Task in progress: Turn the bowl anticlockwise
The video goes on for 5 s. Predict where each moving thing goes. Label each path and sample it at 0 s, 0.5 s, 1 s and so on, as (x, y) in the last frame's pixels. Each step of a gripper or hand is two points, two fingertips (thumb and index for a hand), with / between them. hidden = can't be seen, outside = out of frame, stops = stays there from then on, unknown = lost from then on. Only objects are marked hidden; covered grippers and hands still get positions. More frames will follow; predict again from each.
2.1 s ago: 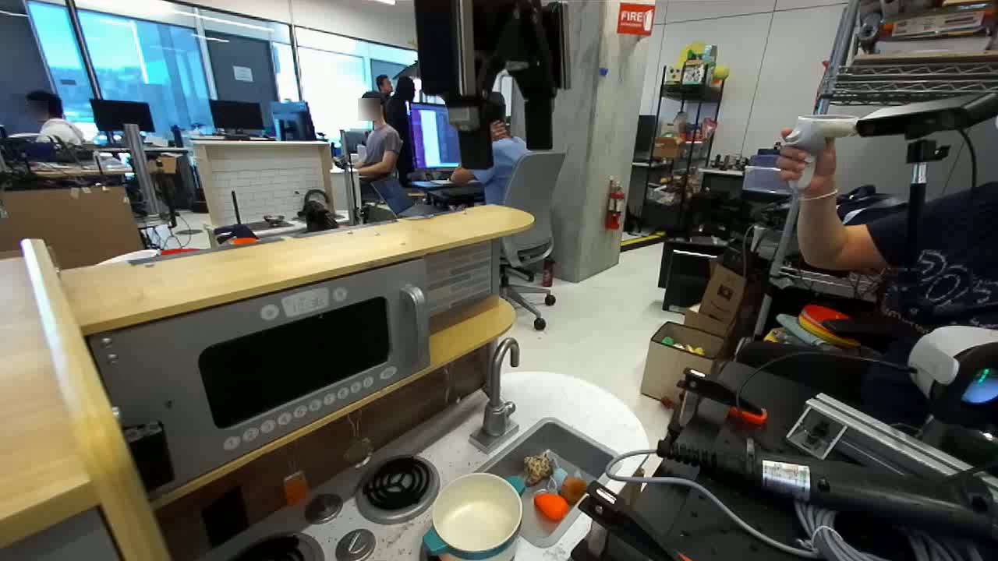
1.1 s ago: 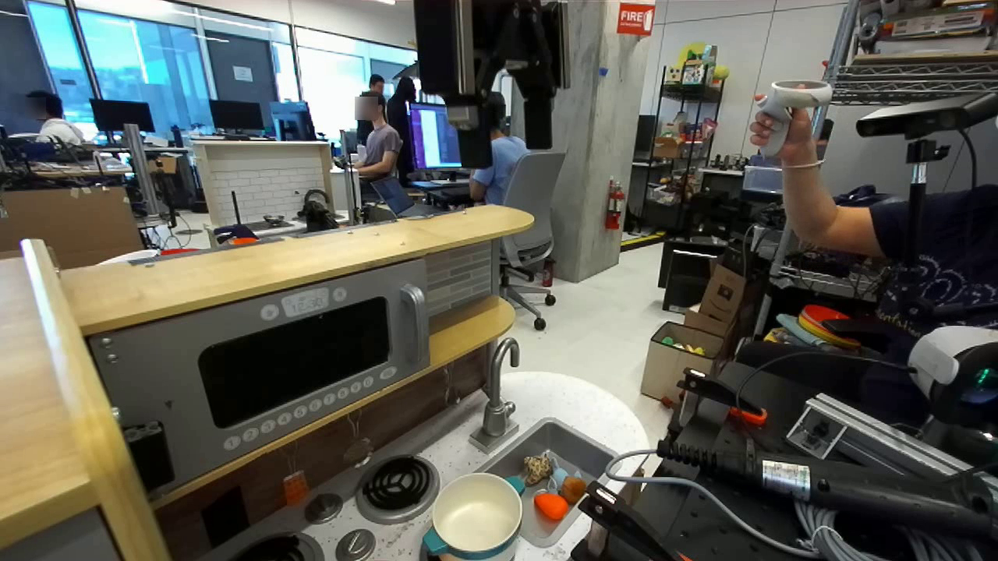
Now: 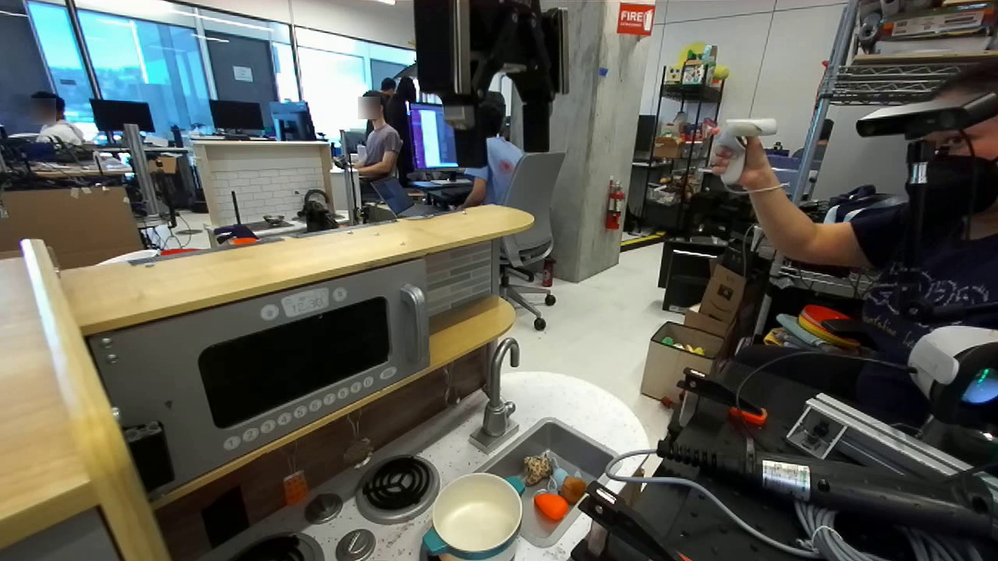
operator's hand holding a controller: (741, 134)/(714, 134) (735, 229)/(709, 226) (725, 268)/(703, 266) (713, 286)/(691, 285) (702, 304)/(679, 304) (691, 318)/(668, 321) (685, 323)/(661, 333) (685, 329)/(660, 338) (695, 322)/(669, 333) (720, 317)/(693, 330) (750, 324)/(722, 337)
gripper: (535, 151)/(479, 166) (552, 258)/(514, 288) (577, 392)/(556, 441) (570, 453)/(551, 506) (554, 486)/(530, 538) (526, 491)/(509, 547) (502, 491)/(501, 550) (501, 521)/outside (500, 544)/outside (500, 541)/(502, 544) (540, 533)/(544, 535)

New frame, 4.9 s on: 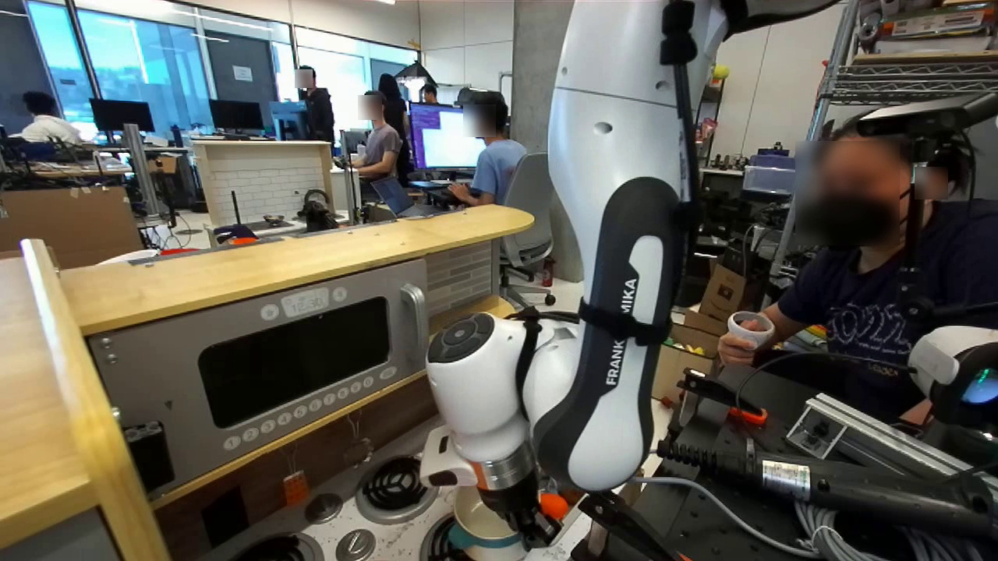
teal and cream pot-like bowl: (493, 519) (501, 516) (502, 518) (494, 529) (489, 532) (485, 524) (478, 519) stops
operator's hand holding a controller: (752, 326)/(724, 340) (746, 318)/(719, 329) (739, 314)/(713, 325) (732, 317)/(707, 330) (724, 320)/(699, 334) (716, 322)/(691, 336) (707, 324)/(682, 338) (713, 314)/(686, 327) (727, 298)/(697, 310) (757, 261)/(734, 271) outside
gripper: (528, 538)/(531, 541) (554, 509)/(558, 510) (538, 508)/(542, 508) (530, 524)/(534, 522) (524, 518)/(527, 515) (518, 500)/(521, 497) (510, 498)/(513, 496) (500, 489)/(516, 479) (485, 498)/(529, 475) (507, 496)/(567, 485) (539, 461)/(607, 472)

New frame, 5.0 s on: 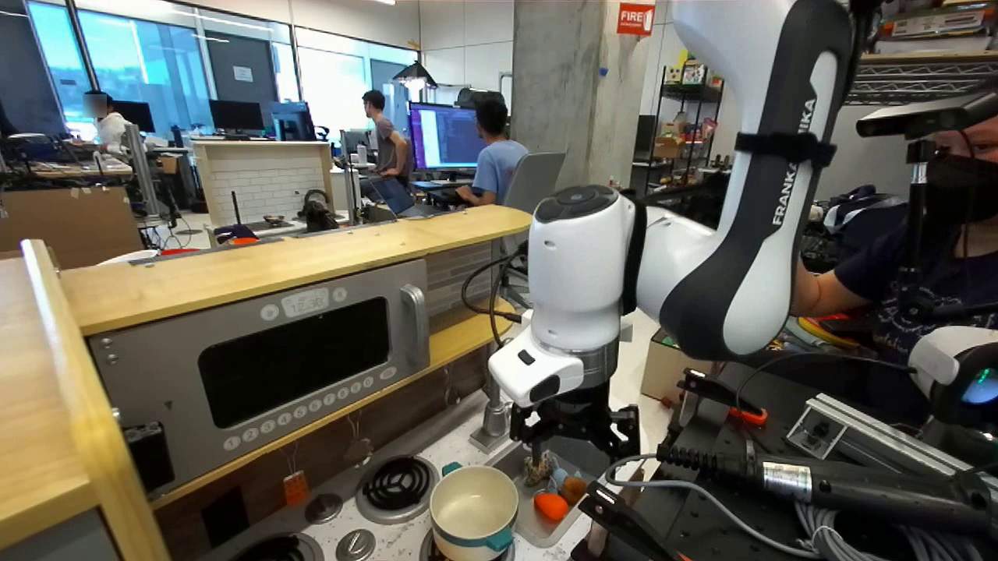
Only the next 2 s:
operator's hand holding a controller: outside outside (851, 128)/(823, 120) (856, 156)/(825, 158) (861, 190)/(828, 204)
gripper: (539, 461)/(607, 472) (576, 413)/(645, 443) (587, 368)/(635, 402) (597, 310)/(610, 334) (600, 319)/(614, 343)

